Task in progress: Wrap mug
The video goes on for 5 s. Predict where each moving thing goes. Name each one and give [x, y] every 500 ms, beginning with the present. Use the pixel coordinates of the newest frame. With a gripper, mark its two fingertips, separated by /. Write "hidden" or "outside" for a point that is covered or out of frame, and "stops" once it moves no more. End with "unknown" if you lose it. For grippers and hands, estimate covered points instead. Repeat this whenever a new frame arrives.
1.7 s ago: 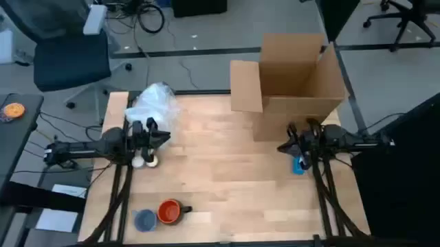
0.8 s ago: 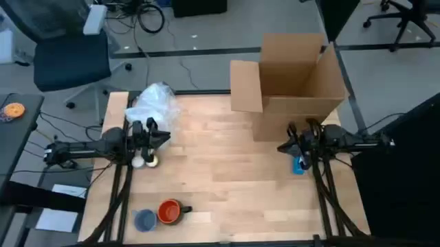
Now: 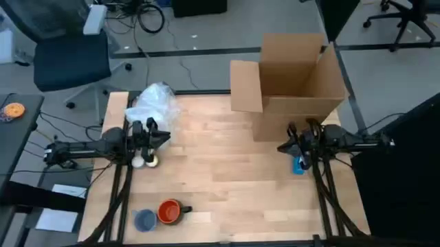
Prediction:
left gripper: [170, 133]/[170, 137] [170, 133]/[170, 137] [170, 133]/[170, 137] [170, 133]/[170, 137] [168, 131]/[168, 134] [166, 128]/[166, 132] [162, 126]/[162, 129] [158, 121]/[158, 124] [160, 111]/[160, 113] [157, 108]/[157, 111] [154, 105]/[154, 109]

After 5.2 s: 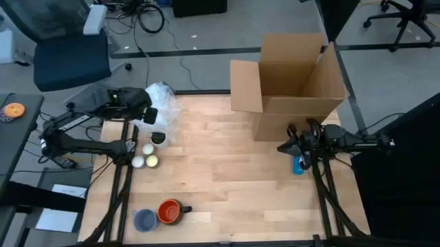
clear plastic wrap: [155, 113] [155, 113] [155, 113] [155, 113] [155, 113] [156, 112] [158, 110] [176, 118] [193, 132] [203, 149] [206, 161]
left gripper: [153, 104]/[153, 108] [153, 112]/[146, 116] [158, 124]/[147, 127] [161, 128]/[151, 133] [161, 128]/[153, 133] [159, 128]/[155, 131] [169, 118]/[167, 120] [197, 125]/[196, 127] [217, 151]/[216, 153] [219, 174]/[218, 177] [213, 171]/[212, 174]

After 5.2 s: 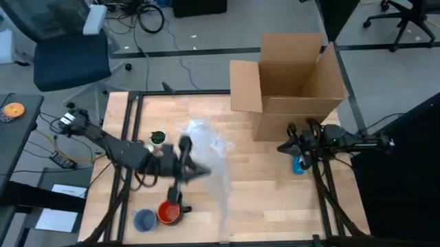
clear plastic wrap: [208, 165] [206, 143] [186, 114] [200, 132] [207, 153] [198, 169] [200, 174] [211, 172] stops
left gripper: [210, 170]/[210, 173] [190, 99]/[190, 102] [143, 54]/[145, 56] [170, 109]/[170, 111] [182, 157]/[181, 159] [178, 180]/[176, 181] [212, 180]/[210, 182] [257, 173]/[256, 176] [265, 159]/[263, 165] [260, 162]/[255, 169] [243, 176]/[236, 183]
right gripper: [277, 148]/[278, 150] [277, 143]/[277, 145] [280, 143]/[280, 145] [275, 144]/[275, 146] [262, 155]/[262, 157] [242, 174]/[242, 176] [248, 179]/[248, 181] [264, 185]/[265, 188] [260, 187]/[261, 190] [254, 185]/[254, 187] [251, 183]/[251, 186]

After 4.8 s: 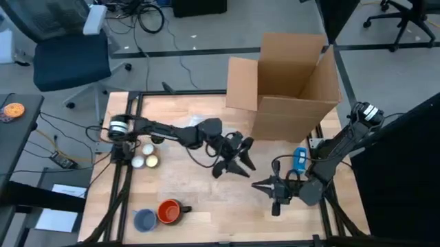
black mug with red interior: [171, 212] [171, 212] [171, 212] [171, 212] [171, 212] [171, 212] [174, 212] [178, 212] [187, 206] [201, 189] [213, 176]
left gripper: [255, 169]/[250, 177] [224, 186]/[216, 193] [194, 203]/[182, 209] [168, 216]/[154, 222] [167, 215]/[155, 221] [170, 214]/[161, 221] [172, 214]/[166, 221] [175, 216]/[171, 220] [184, 211]/[181, 213] [200, 195]/[197, 198] [213, 182]/[211, 185]
right gripper: [252, 183]/[252, 186] [250, 182]/[250, 185] [249, 181]/[249, 184] [248, 180]/[248, 183] [248, 180]/[248, 183] [248, 180]/[248, 183] [248, 180]/[248, 183] [248, 180]/[248, 183] [246, 182]/[246, 184] [244, 184]/[244, 187] [242, 186]/[242, 189]

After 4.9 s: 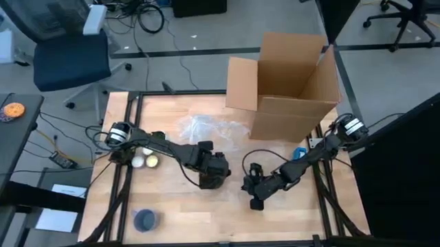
black mug with red interior: [212, 176] [215, 175] [218, 174] [217, 179] [216, 183] stops
left gripper: [212, 183]/[210, 185] [215, 181]/[213, 184] [217, 181]/[216, 183] [216, 185]/[214, 188] [215, 189]/[213, 192] [216, 188]/[212, 193] [218, 186]/[211, 194] [210, 191]/[203, 201] [195, 204]/[188, 213] [187, 207]/[184, 212] [190, 204]/[188, 208]
right gripper: [241, 187]/[241, 189] [246, 184]/[246, 187] [249, 182]/[249, 185] [248, 183]/[249, 186] [247, 184]/[248, 186] [255, 175]/[257, 180] [265, 163]/[268, 172] [262, 169]/[266, 178] [258, 173]/[263, 183] [258, 176]/[260, 179] [247, 174]/[247, 177]

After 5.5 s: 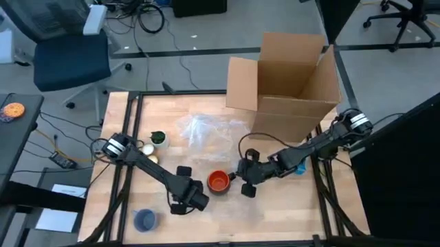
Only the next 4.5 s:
left gripper: [194, 200]/[192, 203] [205, 195]/[204, 198] [211, 188]/[210, 191] [217, 182]/[217, 184] [222, 182]/[221, 184] [226, 183]/[224, 185] [227, 179]/[224, 185] [231, 178]/[226, 187] [232, 178]/[226, 188] [227, 181]/[223, 189]
right gripper: [235, 172]/[235, 175] [226, 174]/[226, 176] [227, 178]/[227, 181] [227, 182]/[227, 185] [228, 184]/[228, 187] [230, 184]/[230, 186] [235, 183]/[236, 186] [238, 182]/[238, 185] stops

